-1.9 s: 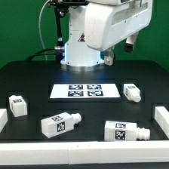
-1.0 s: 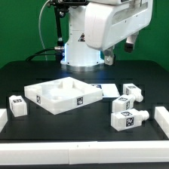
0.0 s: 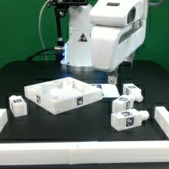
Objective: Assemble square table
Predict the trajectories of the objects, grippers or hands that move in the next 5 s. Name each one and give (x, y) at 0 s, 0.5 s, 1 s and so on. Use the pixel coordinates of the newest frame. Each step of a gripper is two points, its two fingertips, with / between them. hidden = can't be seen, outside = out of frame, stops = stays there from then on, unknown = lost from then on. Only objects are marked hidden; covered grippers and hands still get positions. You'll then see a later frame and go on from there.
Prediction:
white table leg: (129, 119) (129, 119) (129, 119) (129, 119) (129, 119) (129, 119) (132, 116) (139, 108) (145, 83) (147, 83) (148, 81)
gripper: (115, 82)/(126, 70) (120, 99)/(123, 87) (123, 104)/(123, 92) (125, 120)/(124, 107) (121, 121)/(121, 108) (118, 125)/(118, 112) (122, 128)/(122, 115) (126, 118)/(125, 113) (137, 86)/(134, 82) (144, 86)/(137, 84) (145, 84)/(139, 82)

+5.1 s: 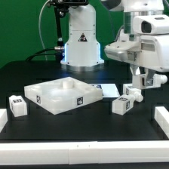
white table leg: (149, 81) (160, 88) (160, 92) (159, 96) stops
white table leg: (123, 104) (123, 104) (123, 104) (123, 104) (123, 104) (123, 104) (123, 104) (121, 104) (118, 97) (112, 86) (116, 86)
gripper: (146, 85)/(139, 82) (159, 91)/(152, 89) (159, 96)/(152, 94) (159, 99)/(148, 95) (148, 86)/(132, 81) (141, 91)/(126, 86) (131, 107)/(117, 99) (128, 107)/(119, 102) (123, 97)/(116, 94) (117, 89)/(109, 87) (122, 88)/(113, 86)

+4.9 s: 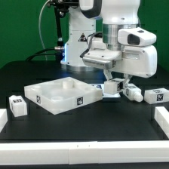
white table leg: (116, 86) (115, 87) (114, 95) stops
gripper: (121, 88)/(113, 86) (121, 89)/(112, 86) (120, 96)/(111, 94) (123, 97)/(107, 94) (120, 87)/(99, 83) (110, 83)/(90, 79) (86, 83)/(69, 77) (85, 84)/(72, 77) (60, 85)/(59, 77) (47, 87)/(56, 79) (33, 90)/(52, 82)

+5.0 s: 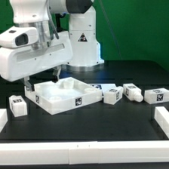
white square tabletop: (63, 95) (63, 95) (63, 95) (64, 93) (69, 87) (81, 78) (99, 84) (112, 98) (125, 116) (128, 120) (129, 124)
gripper: (33, 90)/(52, 82) (32, 98)/(54, 91) (34, 105)/(55, 98) (42, 102)/(47, 101) (38, 96)/(40, 95) (53, 84)/(55, 84) (64, 94)/(66, 93) (72, 107)/(75, 107) (84, 123)/(86, 123) (88, 126)/(90, 126) (87, 132)/(90, 132)

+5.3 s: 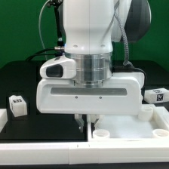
gripper: (87, 132)/(90, 132) (88, 133)/(91, 133) (80, 109)/(110, 109) (83, 108)/(113, 109) (90, 88)/(118, 89) (97, 85)/(124, 87) (101, 87)/(125, 89) (99, 93)/(121, 97) (98, 93)/(120, 97) (100, 93)/(120, 97) (105, 95)/(115, 97)

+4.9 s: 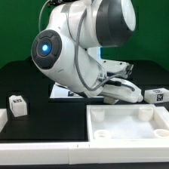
white table leg: (113, 95) (111, 89) (113, 82) (118, 78) (127, 78) (136, 82) (145, 83) (151, 87) (156, 92) (161, 97) (164, 106)
gripper: (103, 94)/(118, 97) (105, 95)/(114, 96) (106, 77)/(117, 77) (111, 72)/(123, 71) (115, 72)/(128, 72) (125, 72)/(139, 70) (138, 71)/(154, 69) (140, 72)/(155, 71) (152, 78)/(167, 77) (152, 85)/(167, 84) (154, 93)/outside

